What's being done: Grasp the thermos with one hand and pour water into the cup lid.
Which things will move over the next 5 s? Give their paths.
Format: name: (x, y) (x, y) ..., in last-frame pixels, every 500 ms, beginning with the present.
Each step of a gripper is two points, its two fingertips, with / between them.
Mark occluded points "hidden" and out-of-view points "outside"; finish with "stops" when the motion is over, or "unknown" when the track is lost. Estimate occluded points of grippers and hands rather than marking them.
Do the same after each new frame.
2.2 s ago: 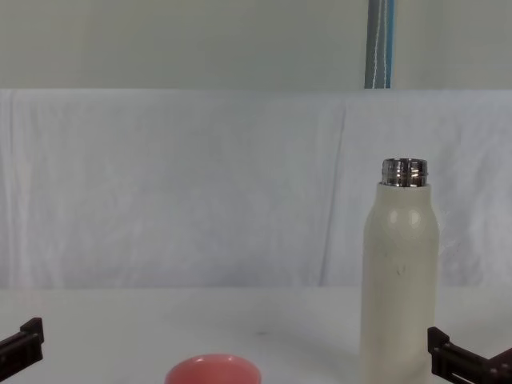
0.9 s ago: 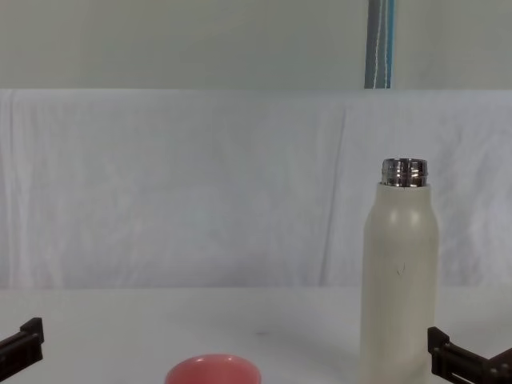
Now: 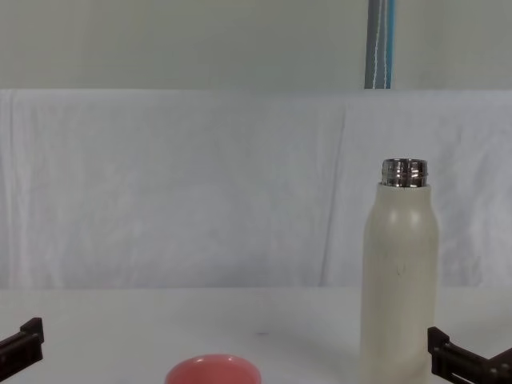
robot's right gripper: (430, 328)/outside (430, 328)/outside (430, 328)/outside (430, 327)/outside (423, 313)/(500, 307) (417, 301)/(489, 298) (399, 295)/(467, 291) (386, 302)/(452, 299) (378, 307)/(442, 303) (373, 303)/(437, 300) (365, 294)/(427, 291)

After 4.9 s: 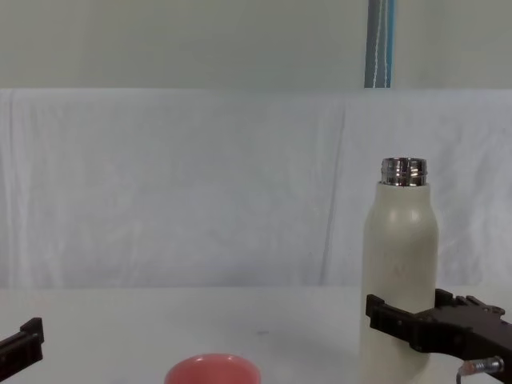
cream thermos with steel neck: (399, 286) (395, 285) (394, 285) (395, 285) (396, 284) (397, 284) (405, 265) (418, 232) (423, 214) (428, 212) (436, 231)
robot's right gripper: (367, 296)/(430, 293) (359, 293)/(420, 291) (351, 297)/(411, 294) (350, 298)/(410, 295) (352, 298)/(409, 295) (353, 298)/(410, 295) (357, 287)/(414, 284) (373, 247)/(431, 241) (381, 240)/(440, 222) (390, 246)/(449, 217) (402, 269)/(461, 228)

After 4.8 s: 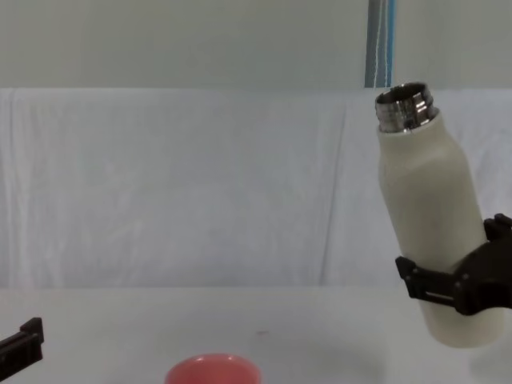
cream thermos with steel neck: (437, 221) (434, 246) (433, 266) (424, 288) (395, 303) (372, 307) (350, 306) (333, 303) (328, 298) (331, 301) (335, 305)
robot's right gripper: (397, 257)/(456, 222) (402, 285)/(459, 235) (408, 306)/(463, 247) (407, 332)/(457, 266) (394, 343)/(433, 268) (383, 346)/(415, 271) (364, 344)/(392, 268) (348, 340)/(374, 265) (346, 331)/(369, 256) (345, 331)/(368, 255) (348, 336)/(369, 260)

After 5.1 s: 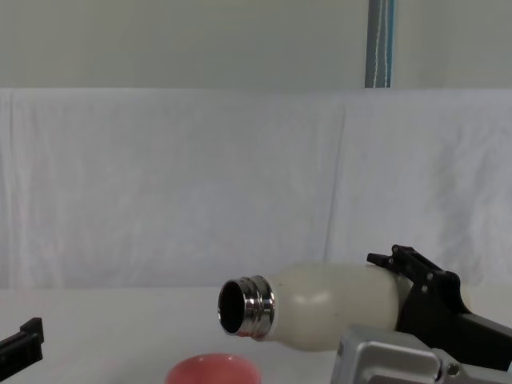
robot's right gripper: (349, 334)/(369, 258) (351, 327)/(370, 251) (347, 324)/(364, 248) (340, 329)/(357, 253) (339, 329)/(354, 253) (340, 326)/(354, 250) (340, 328)/(353, 252) (340, 329)/(353, 253) (341, 326)/(353, 250) (341, 324)/(353, 248) (342, 319)/(354, 244)

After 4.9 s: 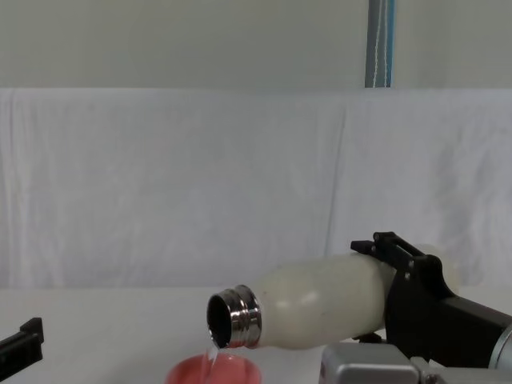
cream thermos with steel neck: (331, 297) (331, 298) (332, 299) (332, 299) (332, 297) (333, 300) (331, 302) (326, 304) (326, 299) (343, 260) (384, 231)
robot's right gripper: (341, 321)/(353, 245) (341, 316)/(354, 241) (342, 319)/(354, 243) (342, 323)/(354, 248) (342, 322)/(354, 247) (342, 324)/(355, 249) (343, 325)/(354, 250) (342, 330)/(353, 255) (334, 331)/(349, 254) (333, 303)/(367, 232) (360, 269)/(412, 217)

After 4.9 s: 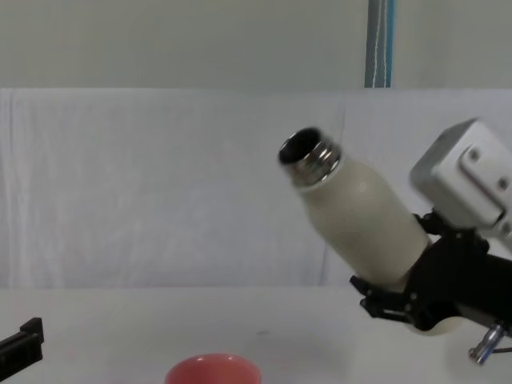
cream thermos with steel neck: (372, 232) (434, 225) (470, 236) (462, 254) (454, 272) (430, 274) (413, 270) (410, 275) (407, 280) (407, 283) (409, 285)
robot's right gripper: (352, 275)/(401, 218) (394, 260)/(454, 226) (418, 262)/(483, 246) (421, 276)/(486, 268) (403, 286)/(465, 283) (382, 287)/(440, 281) (368, 283)/(425, 276) (366, 289)/(422, 283) (363, 292)/(418, 285) stops

